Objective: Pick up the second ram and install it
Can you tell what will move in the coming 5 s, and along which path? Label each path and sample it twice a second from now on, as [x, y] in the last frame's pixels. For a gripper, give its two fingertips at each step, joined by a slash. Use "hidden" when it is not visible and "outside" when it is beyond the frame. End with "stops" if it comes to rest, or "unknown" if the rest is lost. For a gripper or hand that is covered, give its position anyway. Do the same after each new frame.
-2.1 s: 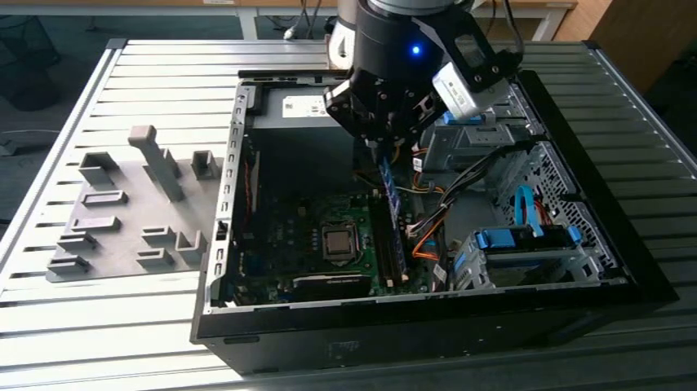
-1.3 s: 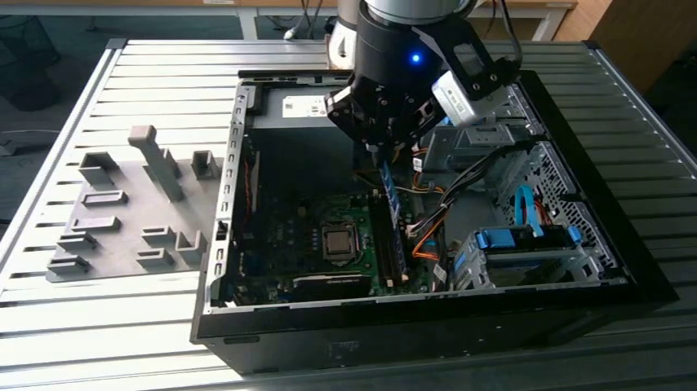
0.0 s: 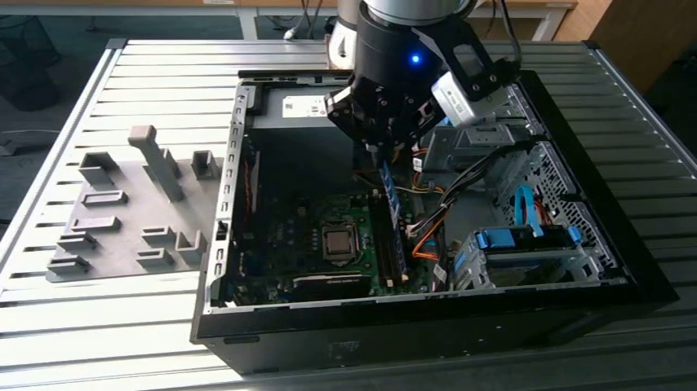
blue RAM stick: [389, 187] [390, 192] [390, 198] [390, 203] [389, 207] [388, 210] [387, 214] [387, 218] stops
gripper: [382, 171]/[379, 171] [383, 179]/[380, 179] [384, 184]/[381, 184] [384, 189]/[380, 189] [383, 193]/[380, 193] [383, 197]/[379, 198] [382, 201]/[378, 202] [381, 205]/[378, 206] stops

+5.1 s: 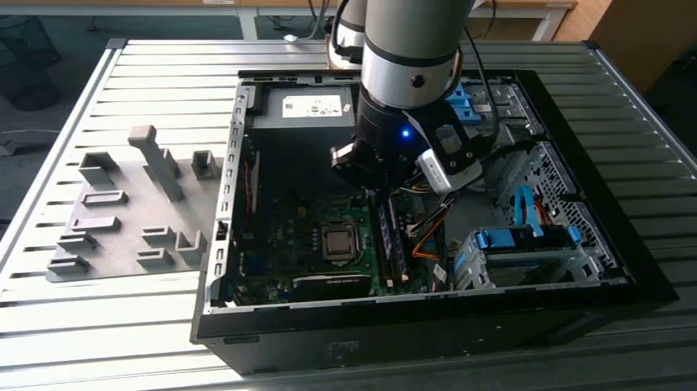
blue RAM stick: [387, 222] [387, 223] [388, 224] [388, 226] [388, 228] [388, 229] [388, 231] stops
gripper: [381, 209]/[378, 210] [381, 211]/[378, 211] [382, 213]/[378, 213] [382, 216]/[379, 216] [381, 220]/[378, 220] [382, 220]/[378, 220] [383, 222]/[379, 222] [384, 225]/[381, 225] stops

